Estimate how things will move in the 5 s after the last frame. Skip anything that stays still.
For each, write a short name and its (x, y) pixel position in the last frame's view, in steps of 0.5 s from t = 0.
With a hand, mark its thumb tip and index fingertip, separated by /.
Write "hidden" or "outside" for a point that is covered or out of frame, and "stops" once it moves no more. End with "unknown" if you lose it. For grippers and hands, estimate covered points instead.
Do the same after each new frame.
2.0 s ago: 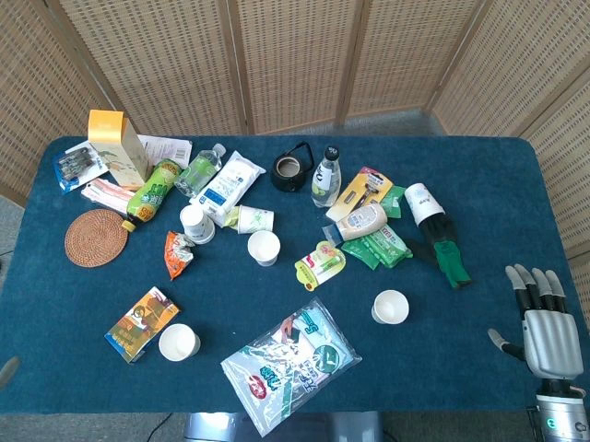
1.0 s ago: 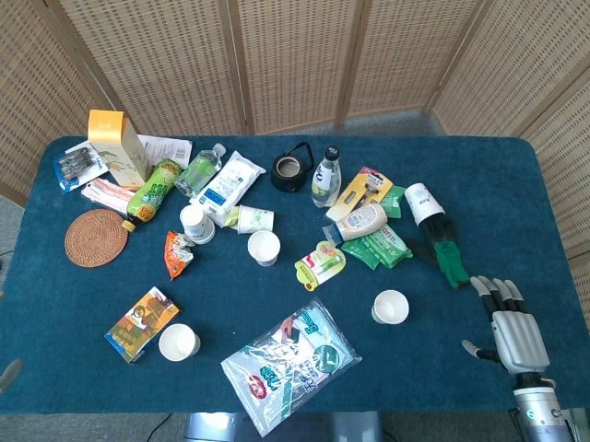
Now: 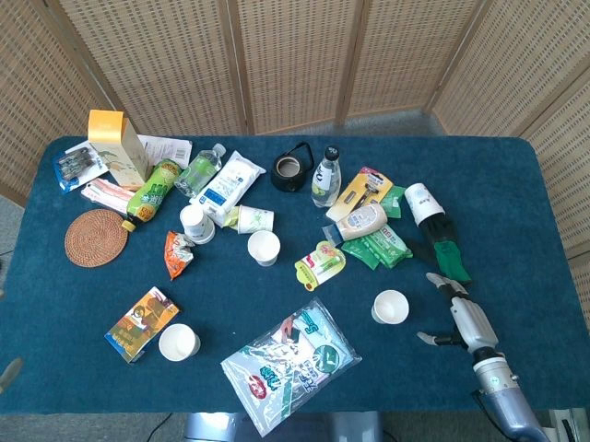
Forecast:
white paper cup: (390, 308) (390, 308) (390, 308) (388, 308) (387, 308) (392, 307) (413, 300) (432, 301) (423, 305) stops
right robot hand: (418, 333)/(428, 274) (402, 331)/(407, 278) (398, 327)/(402, 291) (395, 325)/(400, 294) (391, 325)/(396, 294) (396, 322)/(401, 295) (419, 316)/(420, 288) (438, 317)/(439, 286) (432, 324)/(429, 274) (427, 323)/(423, 283) (428, 321)/(422, 284)

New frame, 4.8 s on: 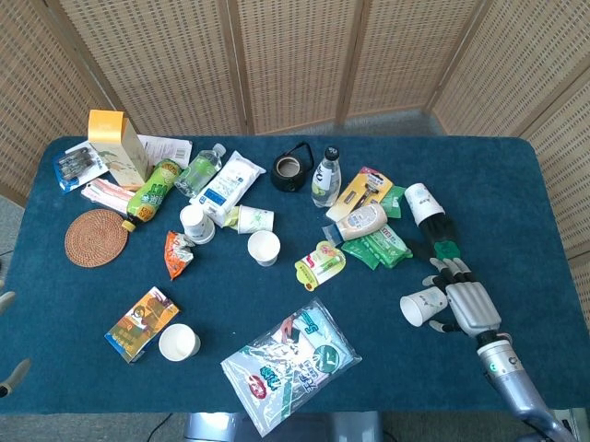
white paper cup: (424, 306) (423, 304) (426, 302) (445, 294) (460, 292) (466, 291) (472, 289) (476, 293) (461, 302) (455, 308) (454, 308)
right robot hand: (430, 321)/(424, 283) (427, 320)/(420, 285) (427, 317)/(424, 287) (447, 308)/(442, 281) (461, 306)/(455, 279) (465, 306)/(458, 279) (469, 304)/(460, 279) (471, 307)/(463, 282) (462, 314)/(449, 286) (465, 316)/(454, 276) (468, 315)/(455, 272)

